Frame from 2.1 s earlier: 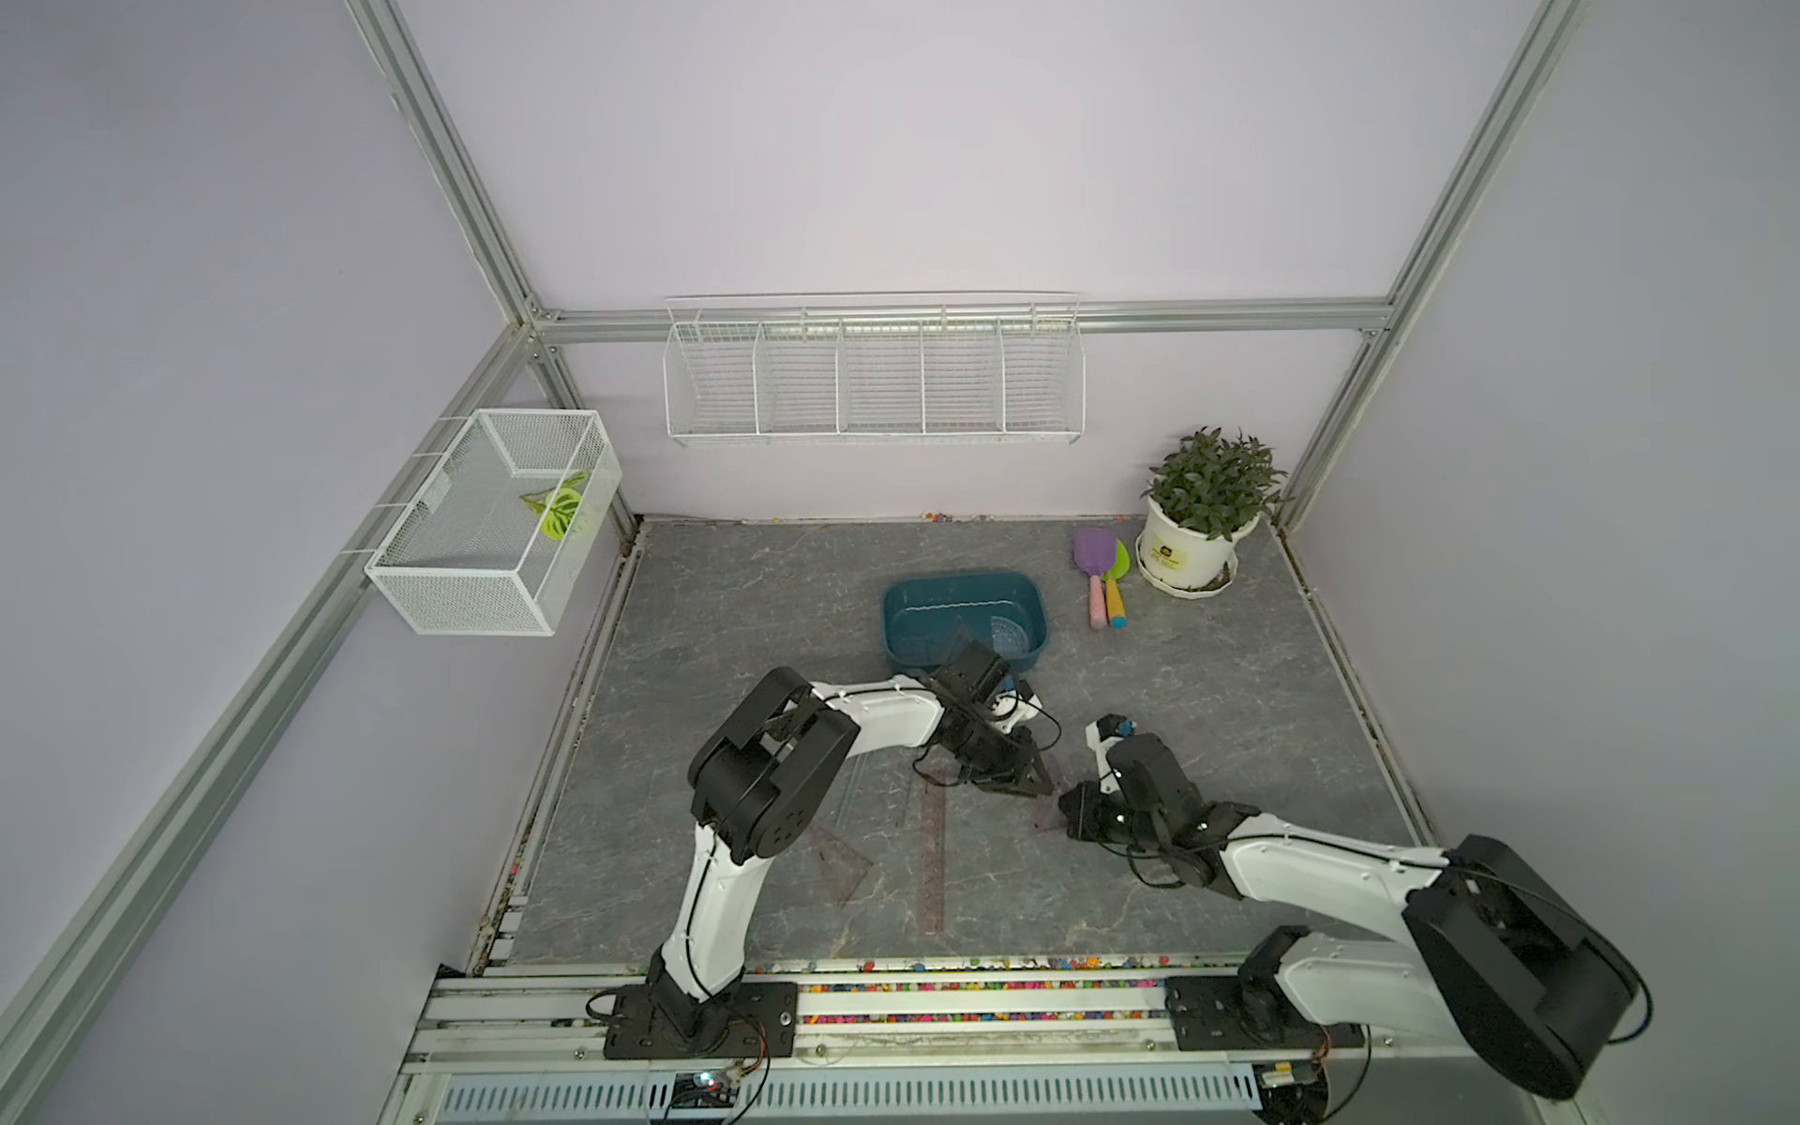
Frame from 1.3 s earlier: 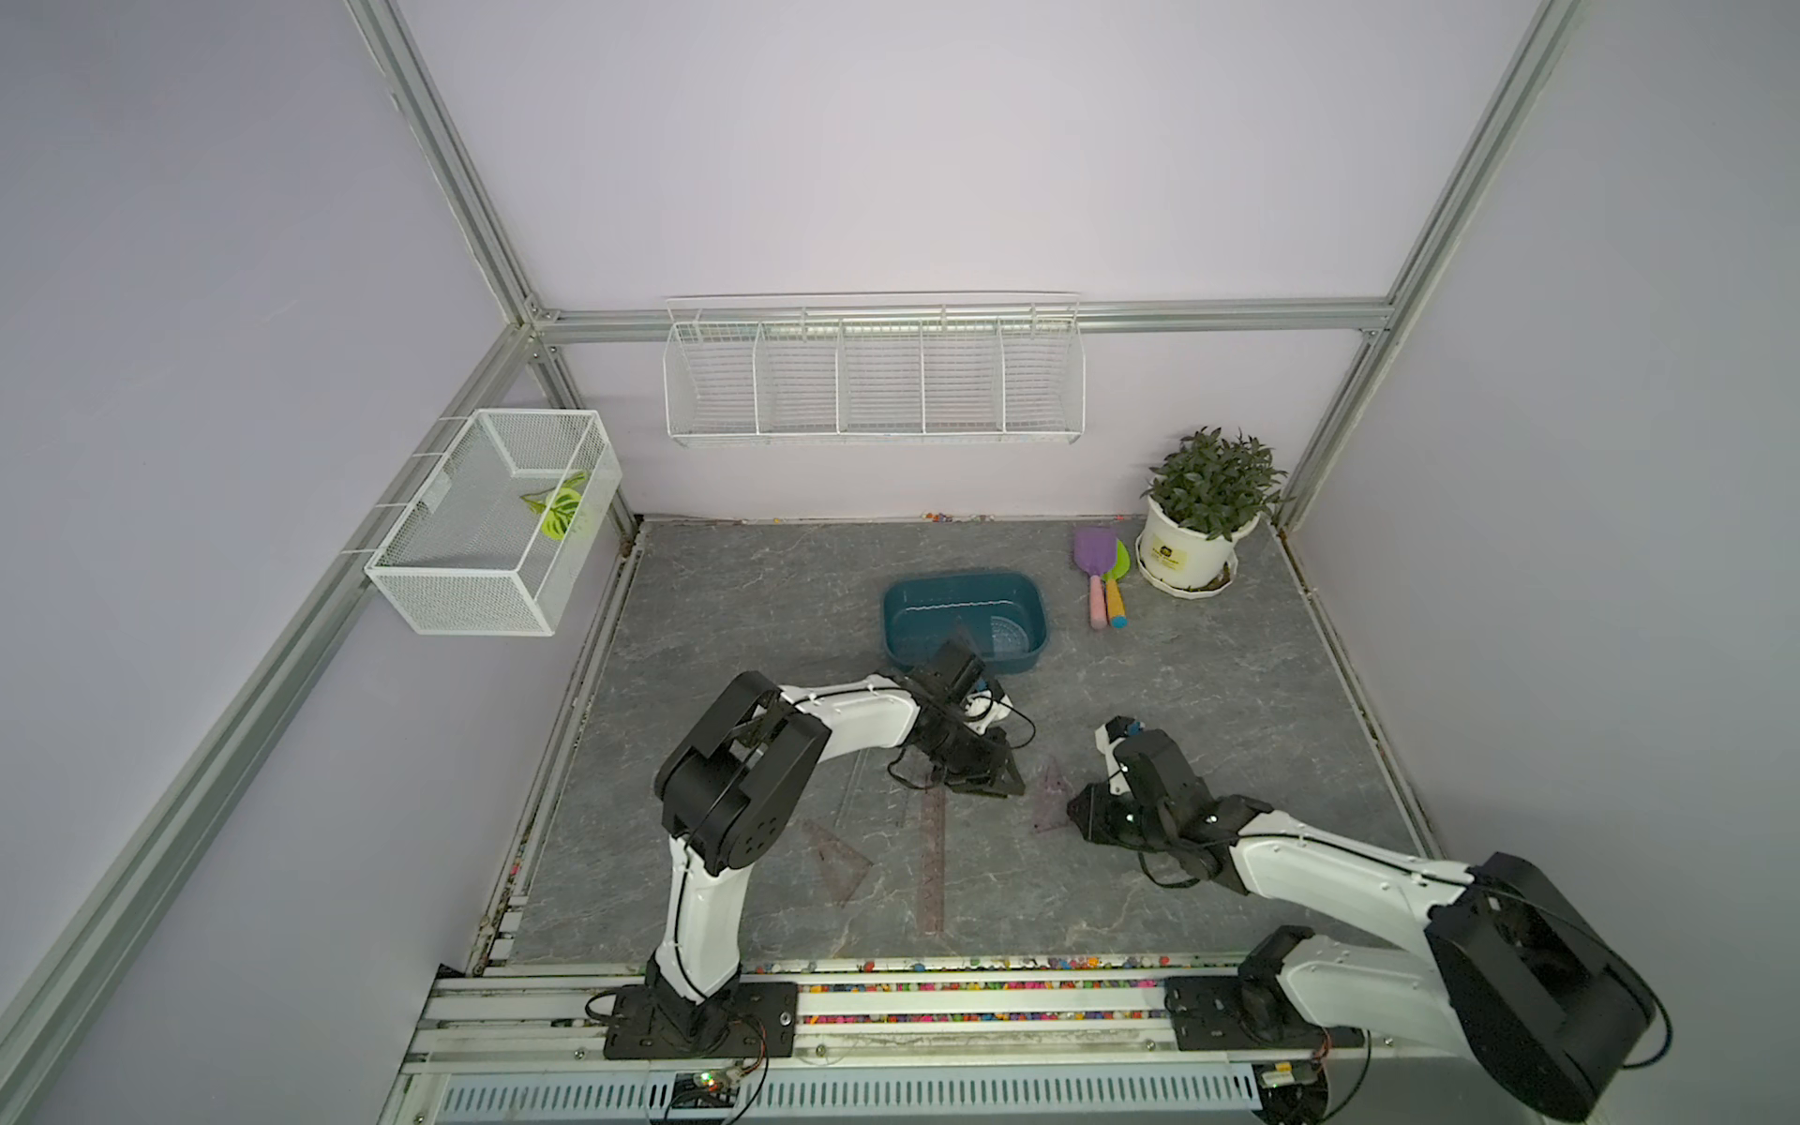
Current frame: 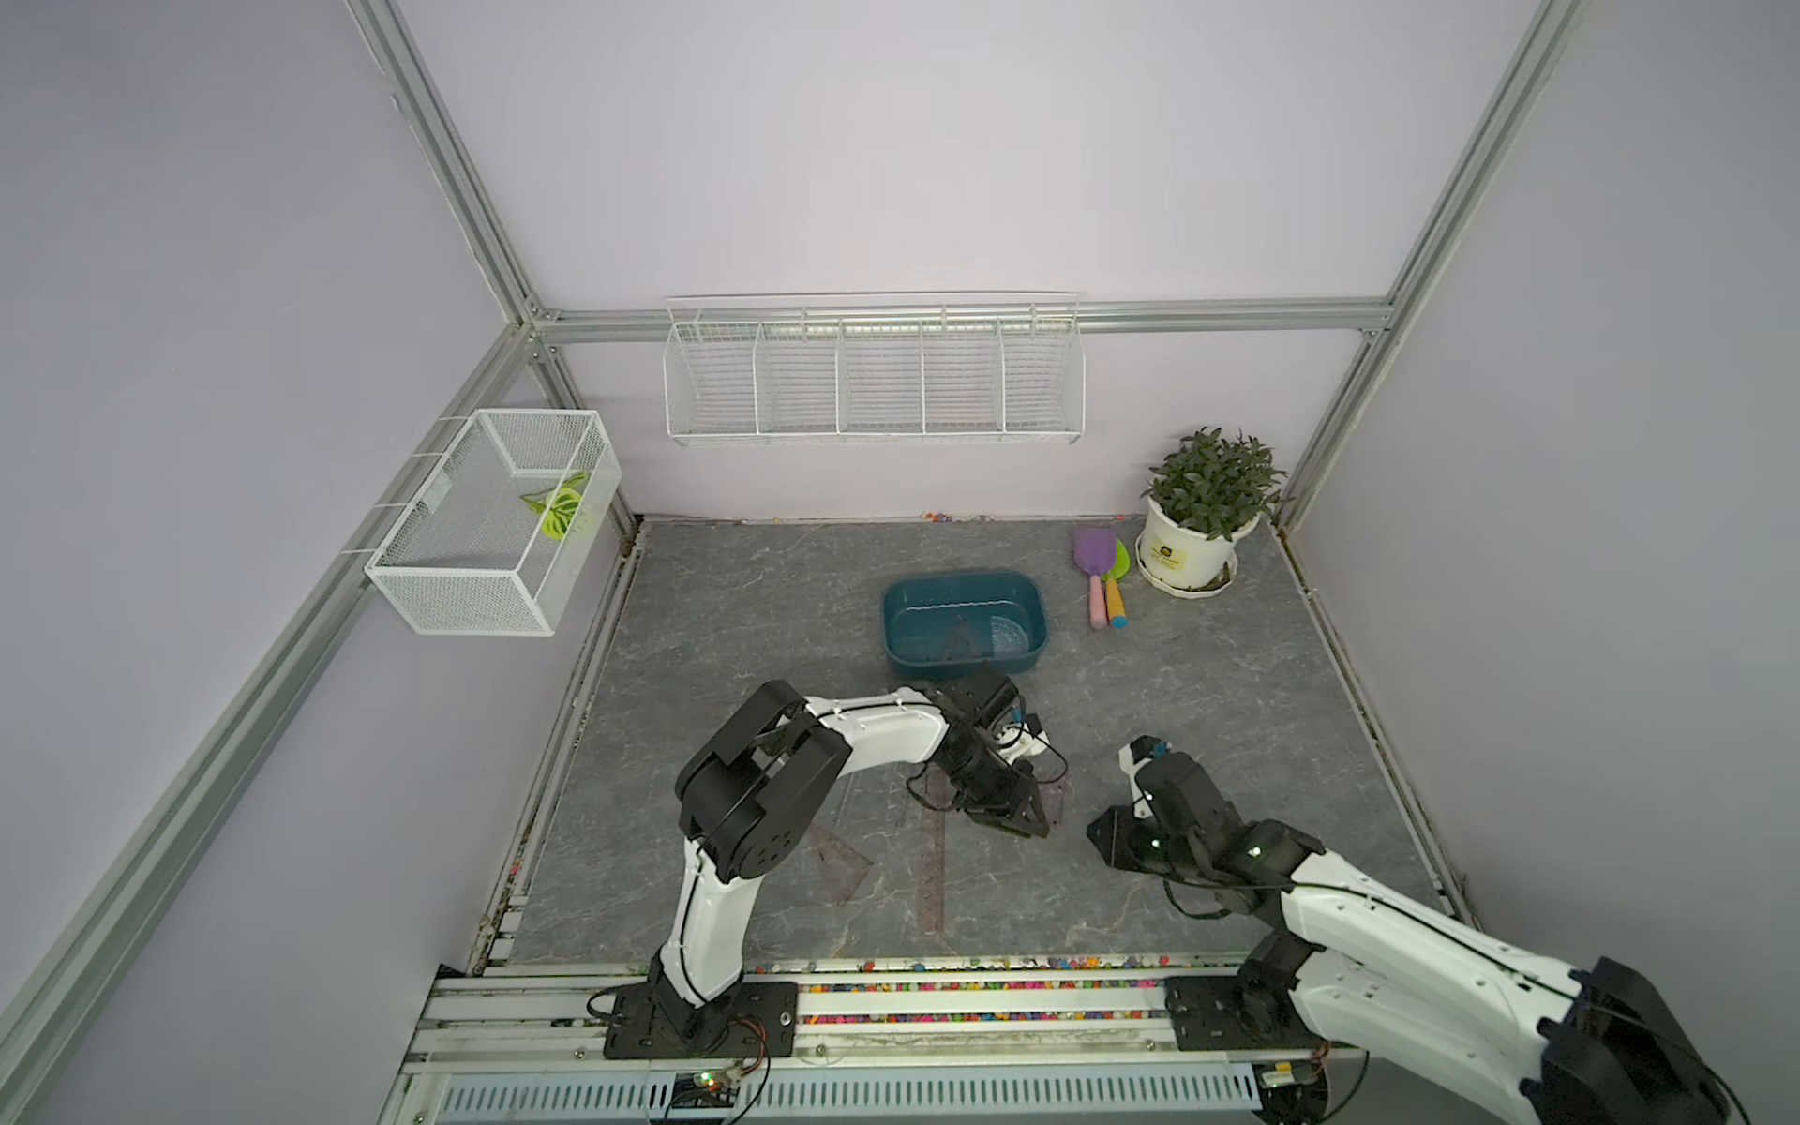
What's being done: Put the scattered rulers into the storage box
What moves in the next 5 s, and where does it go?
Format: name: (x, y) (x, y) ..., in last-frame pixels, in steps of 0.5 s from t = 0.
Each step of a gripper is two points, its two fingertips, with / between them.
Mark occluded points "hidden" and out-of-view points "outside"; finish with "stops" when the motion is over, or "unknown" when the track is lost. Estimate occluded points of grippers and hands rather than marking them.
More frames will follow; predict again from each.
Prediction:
small pink triangle ruler: (1046, 807) (1046, 805) (1042, 802) (1038, 795) (1032, 789) stops
left gripper: (1038, 835)/(1049, 827) (1026, 798)/(1037, 789) (1033, 811)/(1044, 802) (1037, 820)/(1048, 812) (1032, 810)/(1043, 802) (1025, 796)/(1036, 787) (1018, 792)/(1029, 784) (1010, 791)/(1021, 782) (1016, 802)/(1027, 793) (1019, 793)/(1027, 784) (1008, 768)/(1016, 757)
right gripper: (1094, 841)/(1088, 827) (1061, 860)/(1056, 846) (1055, 834)/(1047, 820) (1061, 802)/(1055, 786) (1056, 804)/(1051, 788) (1048, 814)/(1042, 799) (1045, 802)/(1039, 788) (1044, 786)/(1036, 772) (1041, 773)/(1035, 758) stops

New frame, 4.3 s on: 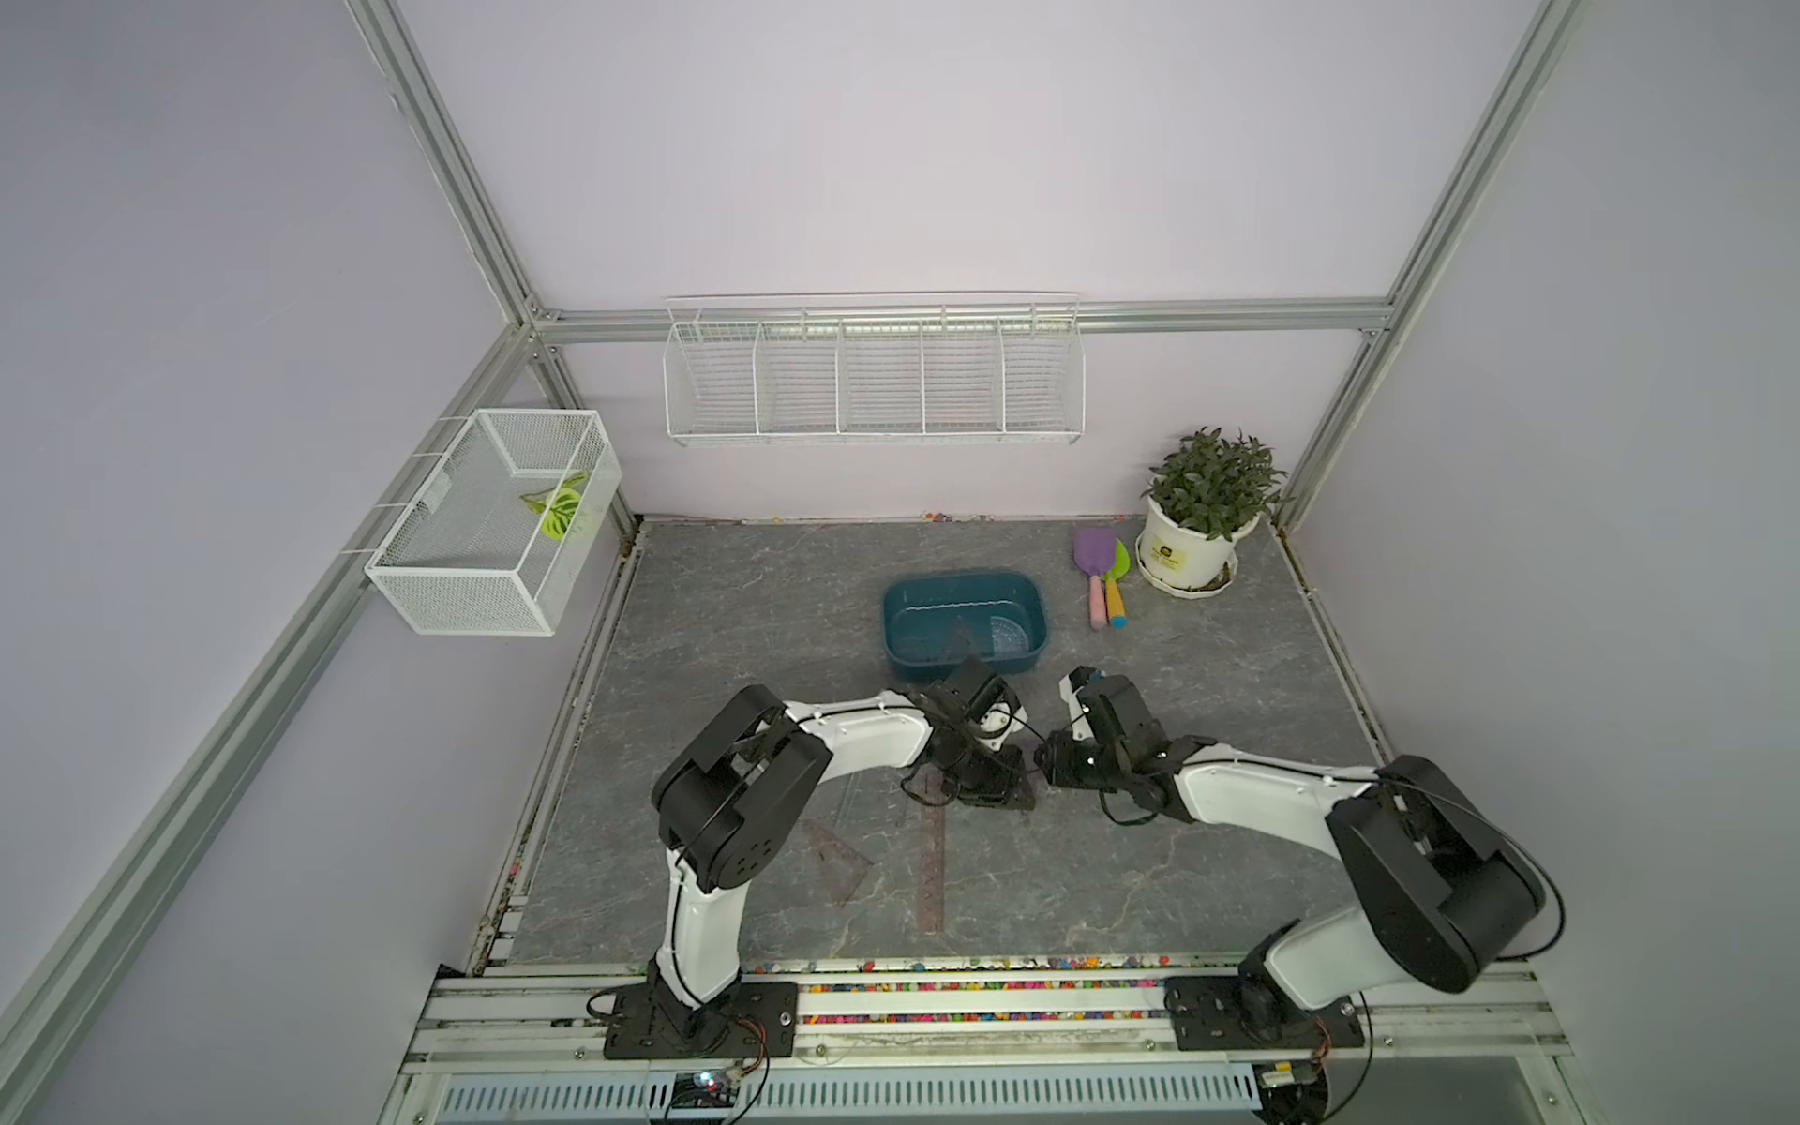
left gripper: (1027, 810)/(1035, 802) (1007, 768)/(1015, 757) stops

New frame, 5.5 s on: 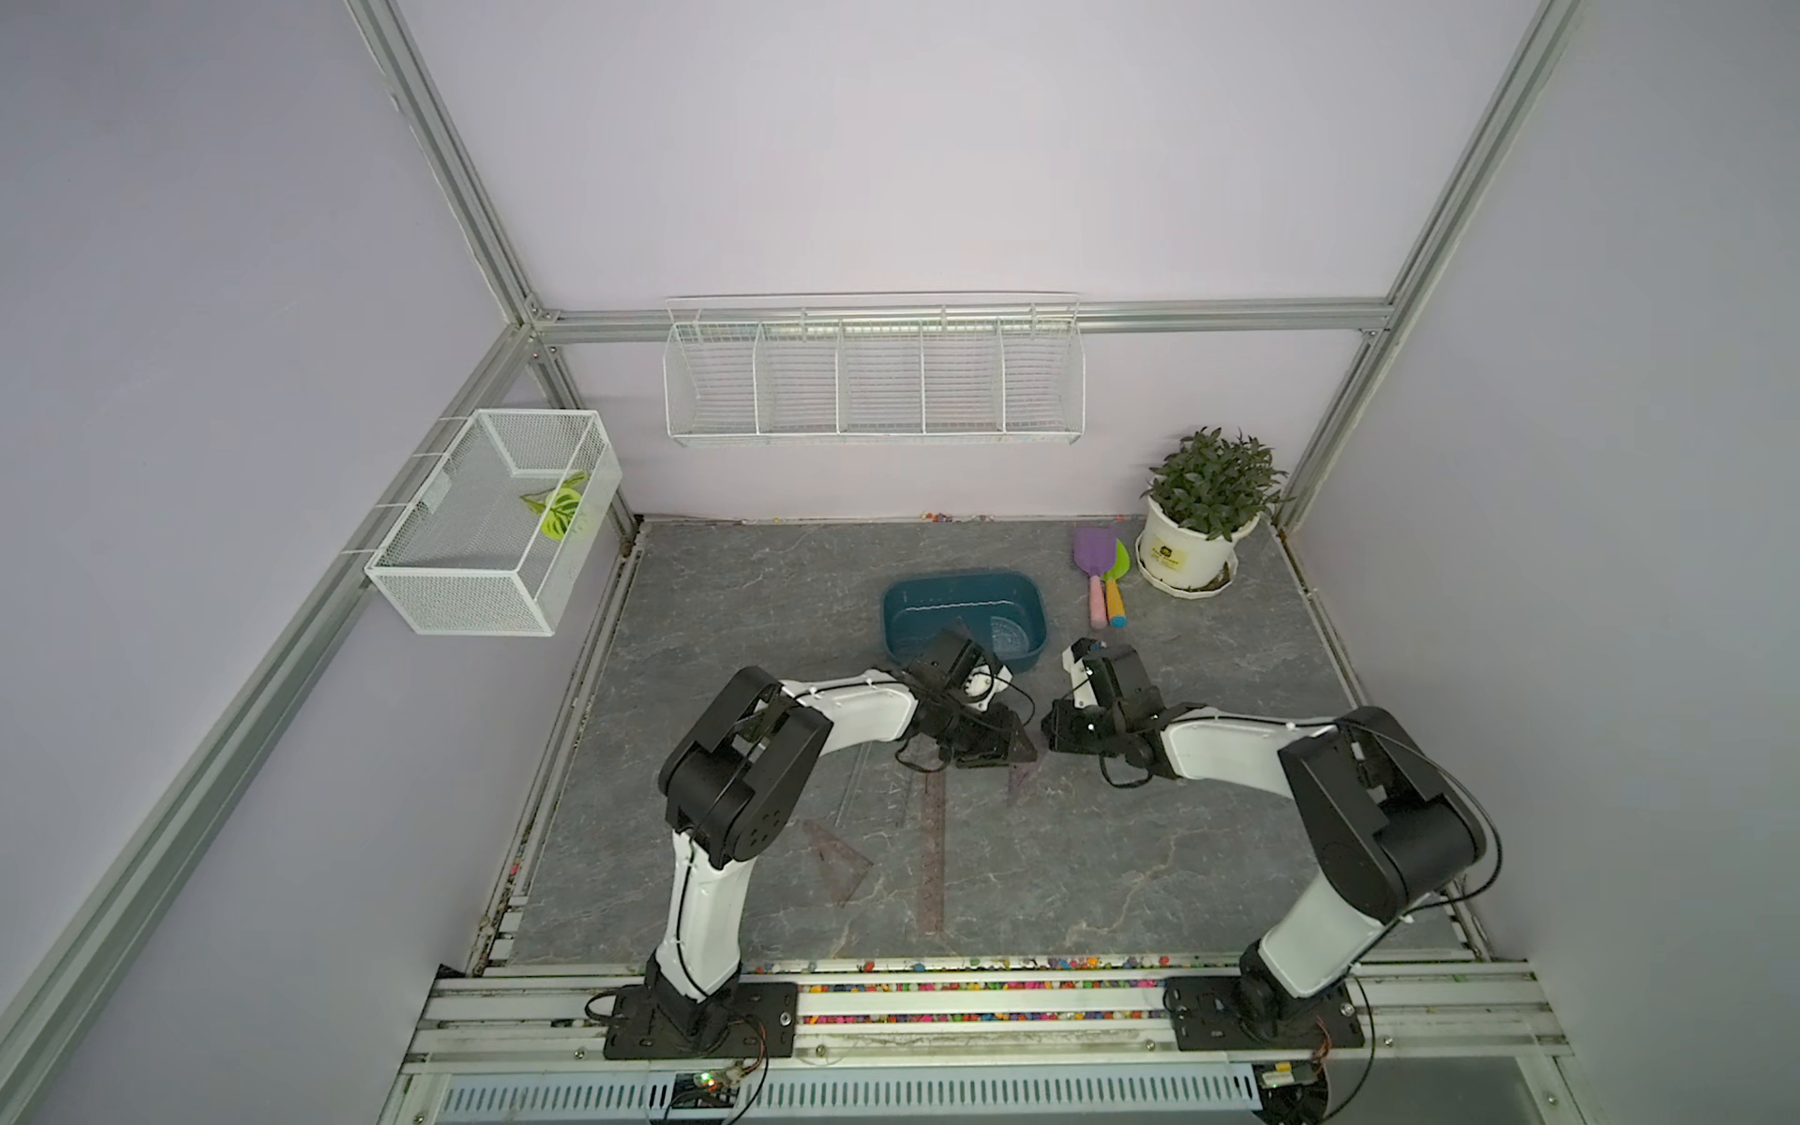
small pink triangle ruler: (1018, 771) (1027, 771) (1032, 773) (1025, 773) (1023, 772) (1021, 771) (1019, 771) (1006, 737) (987, 682) (967, 627) (962, 619)
left gripper: (1027, 762)/(1038, 754) (1031, 758)/(1042, 749) (1007, 748)/(1016, 737) (995, 757)/(1003, 745) (997, 760)/(1005, 749) (1002, 762)/(1010, 750) (999, 769)/(1006, 758) (986, 740)/(992, 730) (970, 683)/(976, 675) (954, 627)/(960, 621) (952, 615)/(960, 606)
right gripper: (1046, 737)/(1041, 723) (1065, 783)/(1059, 769) (1075, 793)/(1068, 779) (1064, 782)/(1057, 770) (1058, 777)/(1053, 766) (1056, 774)/(1050, 763) (1055, 773)/(1049, 762) (1059, 770)/(1052, 758) (1065, 763)/(1058, 752) stops

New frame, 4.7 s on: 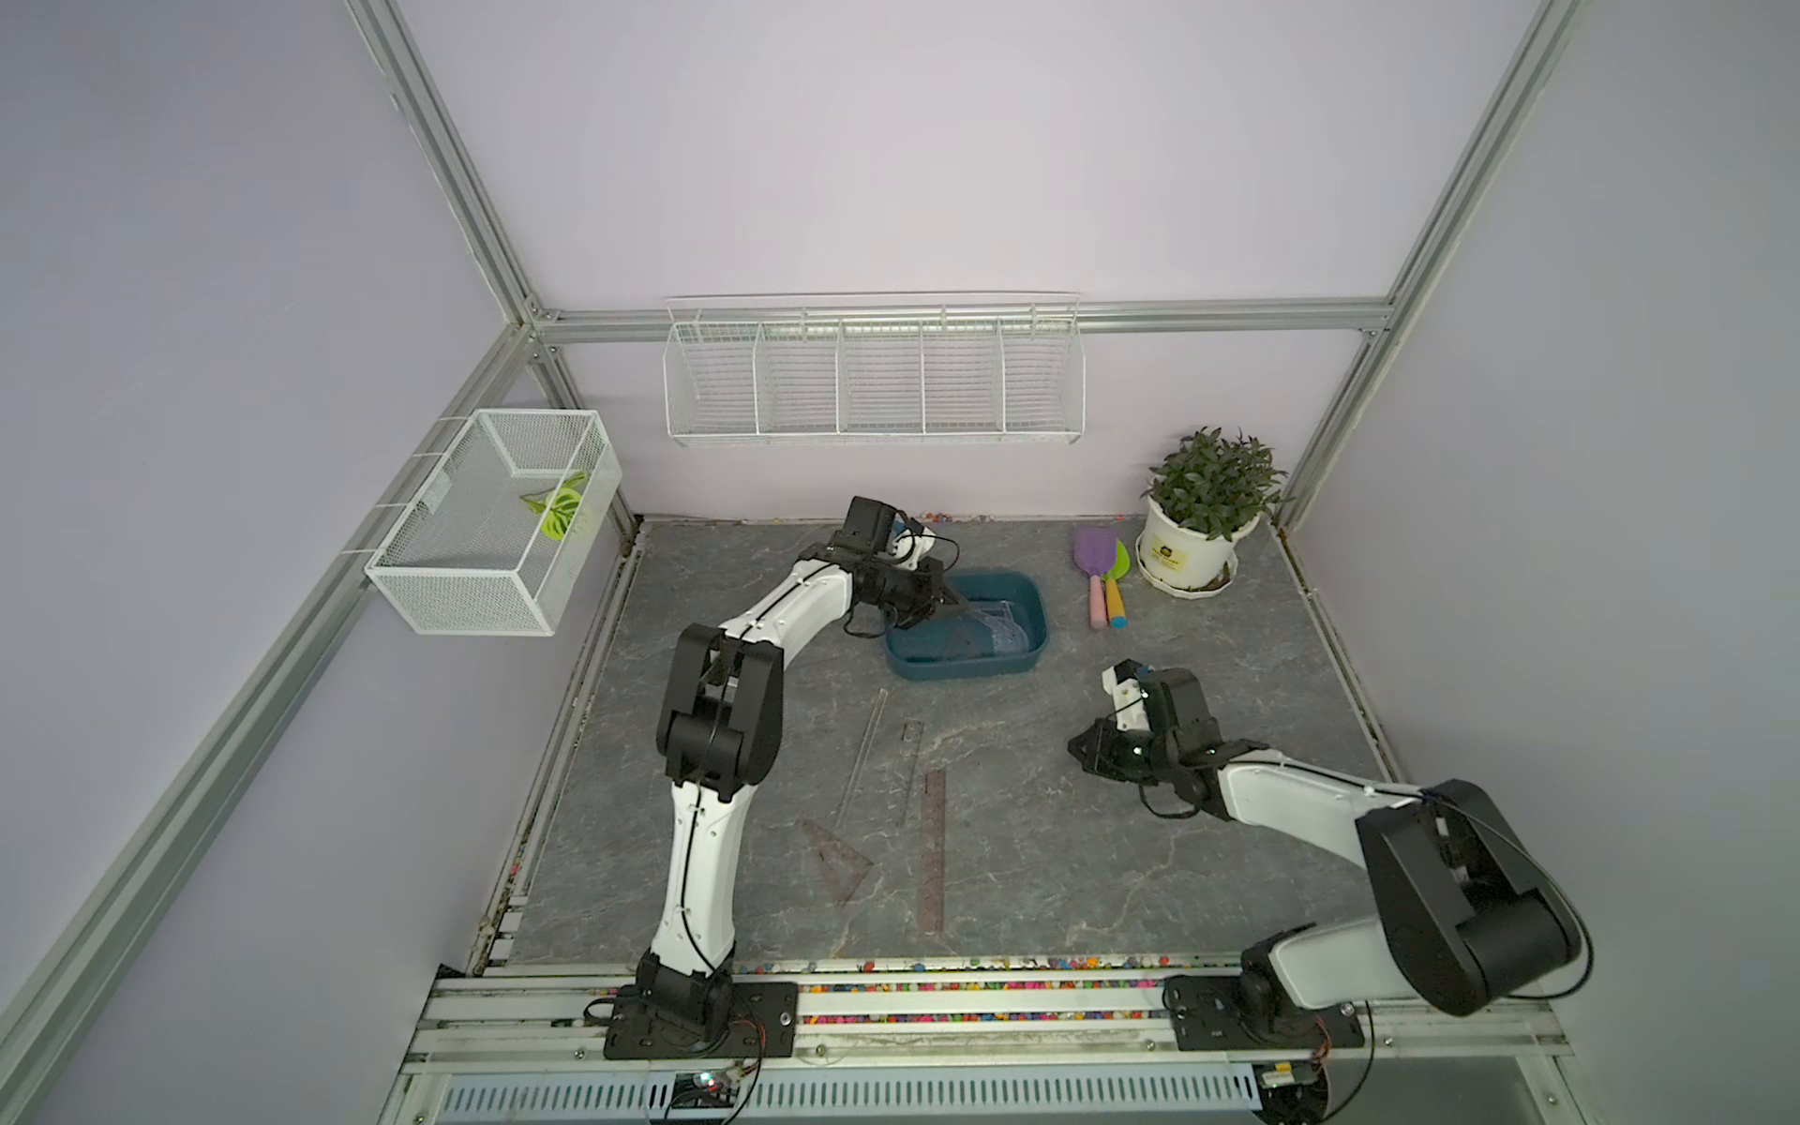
small pink triangle ruler: (959, 605) (964, 628) (967, 640) stops
long pink straight ruler: (934, 852) (934, 852) (934, 852) (934, 852) (933, 852) (931, 852) (954, 837) (977, 822) (997, 810) stops
left gripper: (948, 605)/(953, 599) (955, 621)/(965, 611) (954, 622)/(965, 606) (926, 626)/(933, 605) (897, 666)/(903, 643) (869, 714)/(875, 692) (875, 714)/(881, 693) (892, 722)/(898, 703) (950, 760)/(956, 745) (972, 782)/(979, 766) (983, 794)/(992, 777)
right gripper: (1074, 754)/(1066, 742) (1070, 749)/(1061, 738) (1067, 748)/(1060, 737) (1023, 786)/(1015, 771) (955, 803)/(947, 788) (883, 813)/(875, 799) (897, 803)/(889, 789) (923, 796)/(914, 781) (993, 798)/(987, 779) (1010, 803)/(1004, 783) (1012, 808)/(1006, 788)

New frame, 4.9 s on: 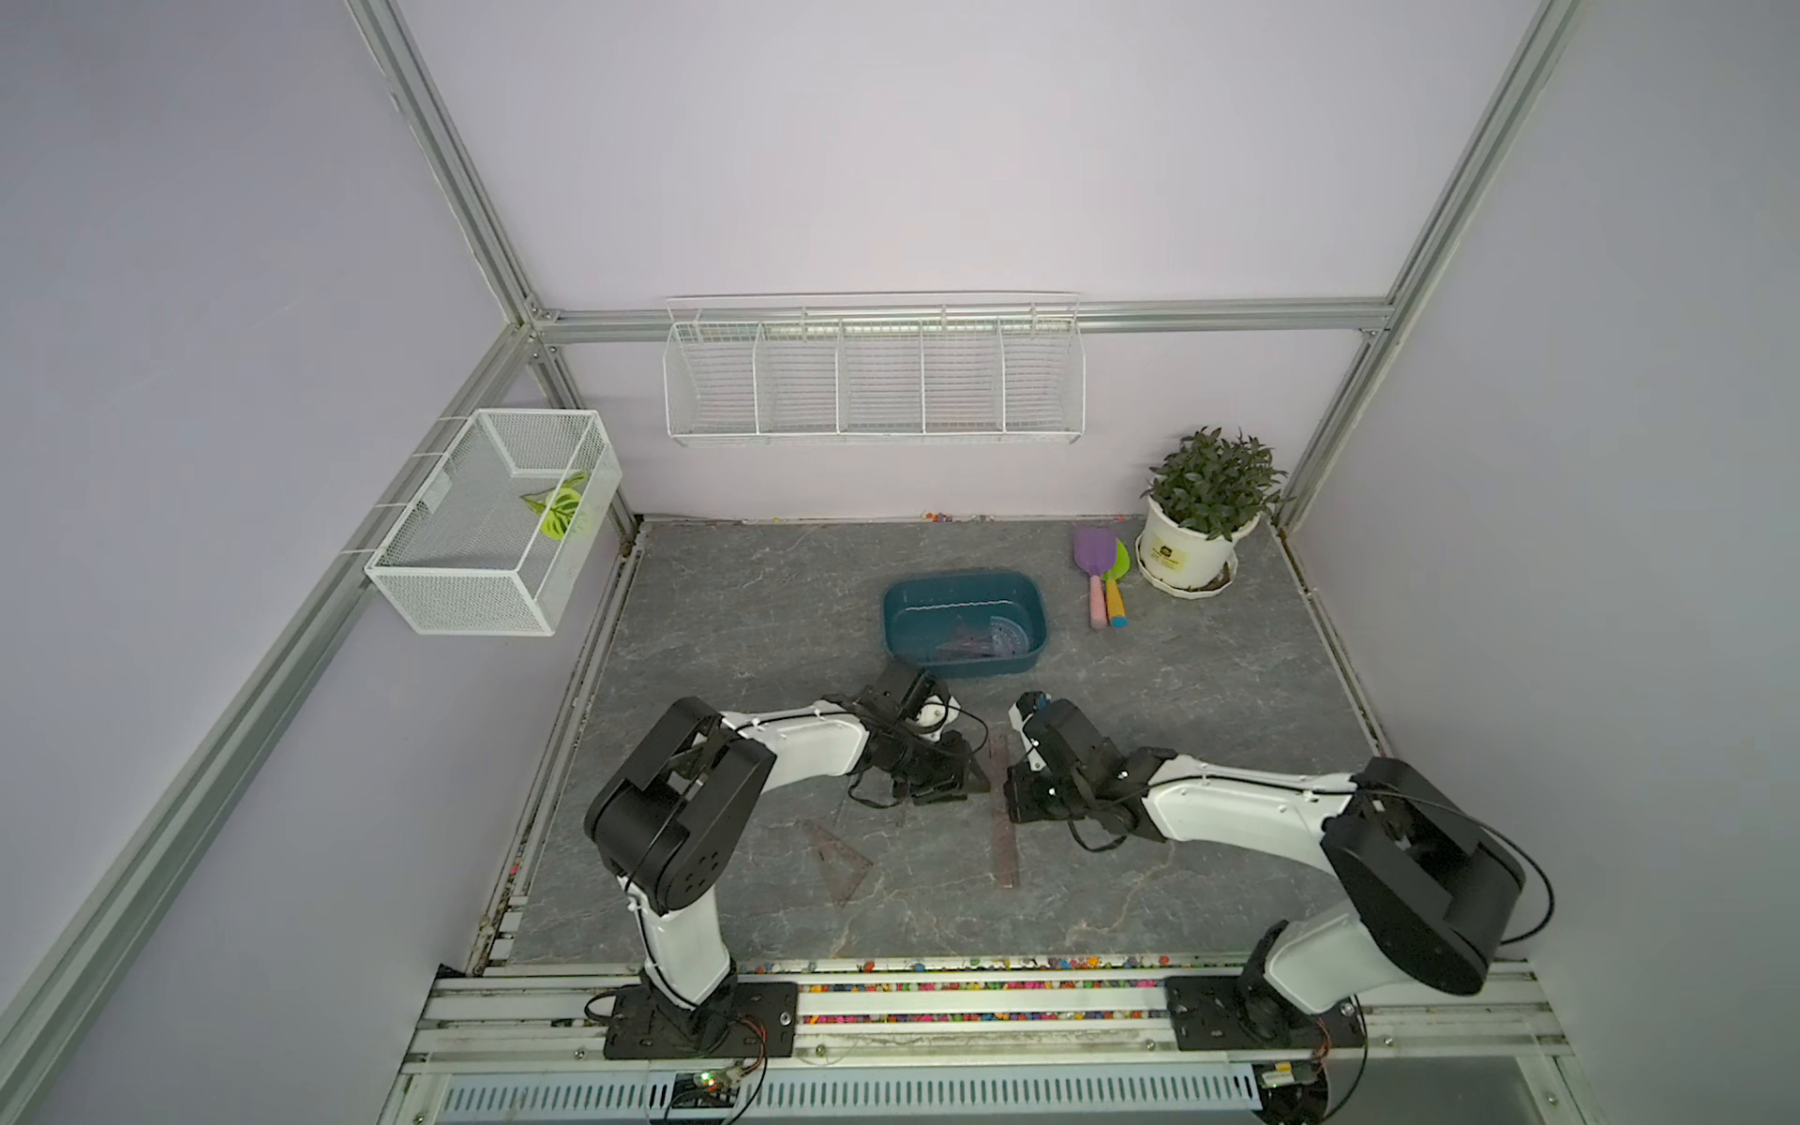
long pink straight ruler: (1001, 807) (1001, 804) (998, 796) (1006, 695) (991, 632) (985, 604) (984, 602) (979, 618) (969, 636) stops
left gripper: (982, 796)/(990, 779) (990, 787)/(1001, 768) (996, 782)/(1001, 773) (996, 683)/(1001, 673) (975, 632)/(981, 623) (977, 611)/(983, 602) (981, 610)/(987, 602) (978, 627)/(987, 617) (973, 648)/(985, 633) (961, 657)/(972, 640) (947, 723)/(958, 698)
right gripper: (1012, 807)/(1007, 787) (1010, 810)/(1004, 790) (1010, 804)/(1004, 787) (1073, 786)/(1065, 769) (1086, 782)/(1079, 765) (1086, 784)/(1078, 770) (1085, 785)/(1077, 771) (1083, 784)/(1074, 770) (1082, 782)/(1074, 768) (1077, 783)/(1071, 769) (1036, 798)/(1028, 781)

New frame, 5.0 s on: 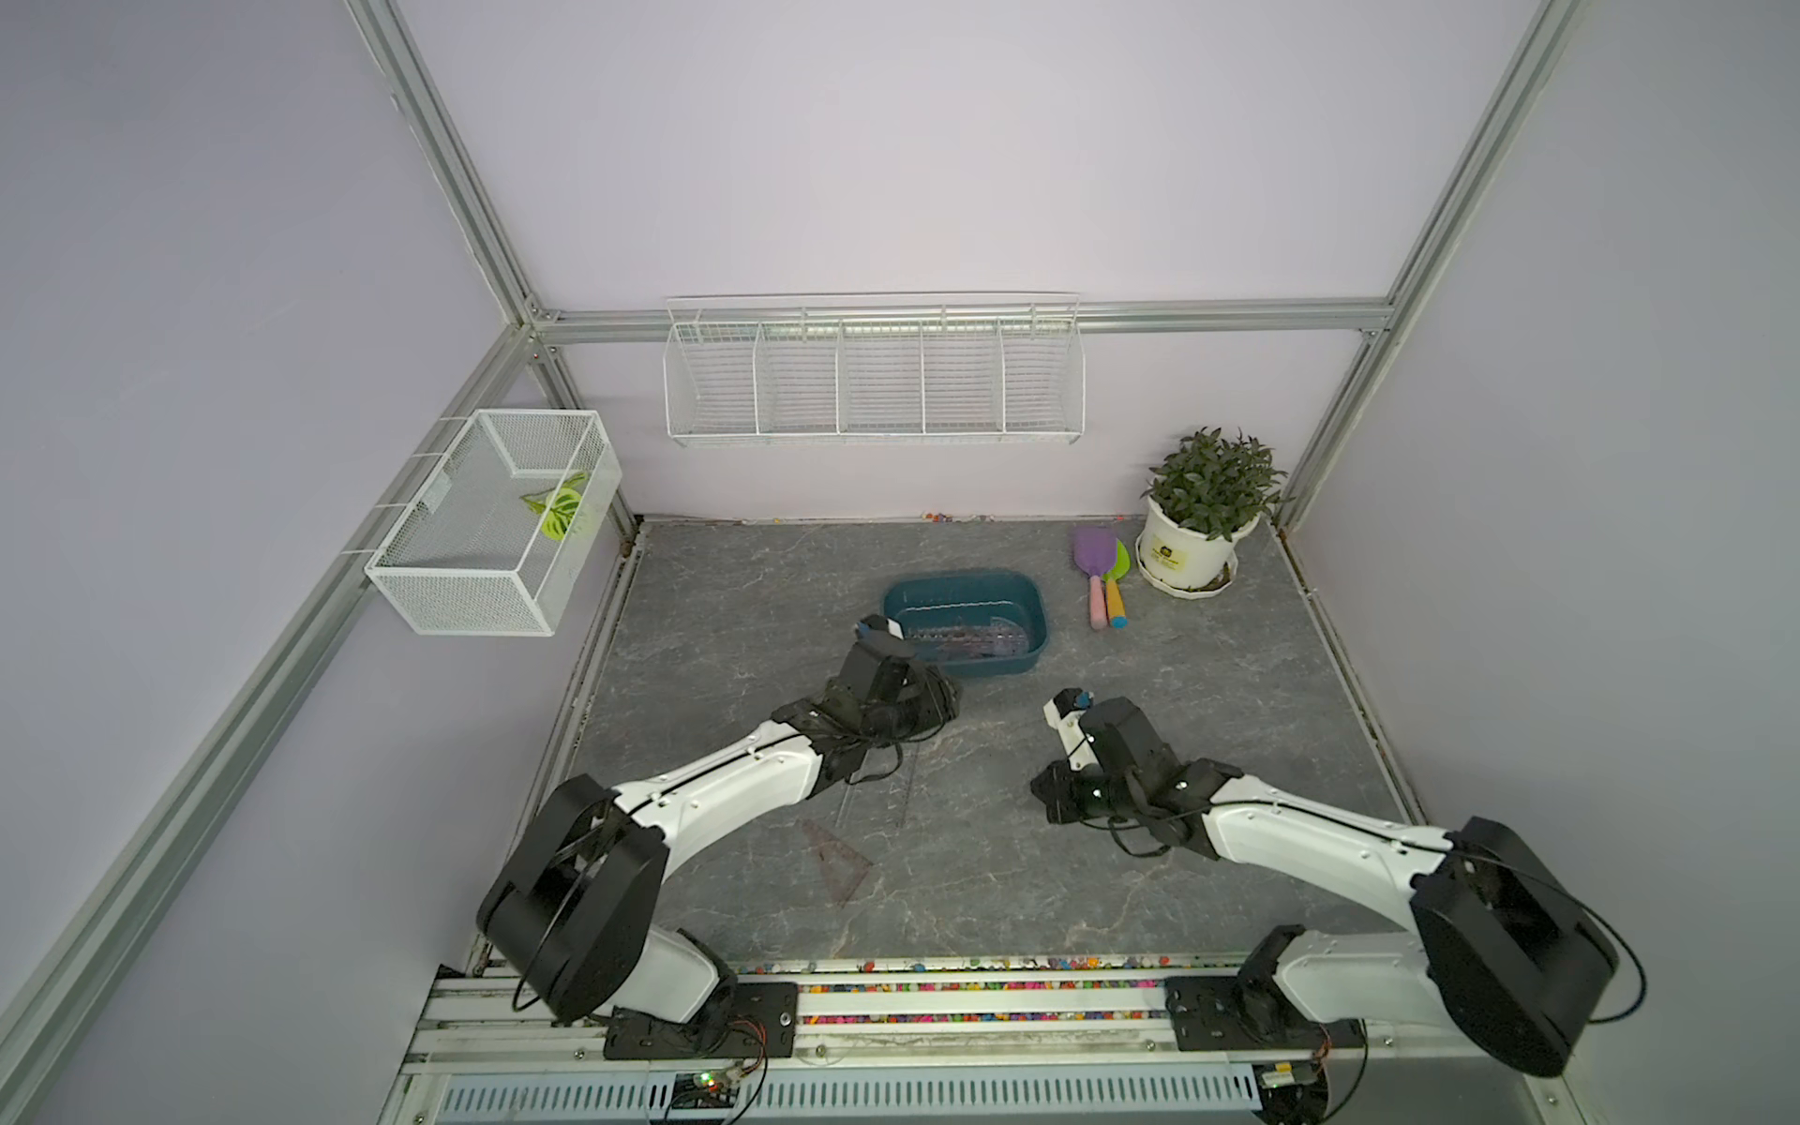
short clear straight ruler: (906, 773) (906, 773) (917, 774) (932, 775) (946, 776) (950, 774) (962, 771) (970, 765) stops
left gripper: (948, 720)/(959, 695) (934, 771)/(942, 751) (932, 778)/(941, 760) (933, 784)/(943, 768) (937, 782)/(948, 768) (923, 769)/(935, 755) (956, 757)/(967, 742) (951, 762)/(962, 751) (959, 768)/(970, 757) stops
right gripper: (1038, 799)/(1029, 782) (1012, 787)/(1004, 771) (1005, 787)/(997, 771) (1003, 787)/(994, 771) (1000, 789)/(992, 772) (991, 795)/(985, 779) (979, 793)/(970, 779) (990, 776)/(984, 762) stops

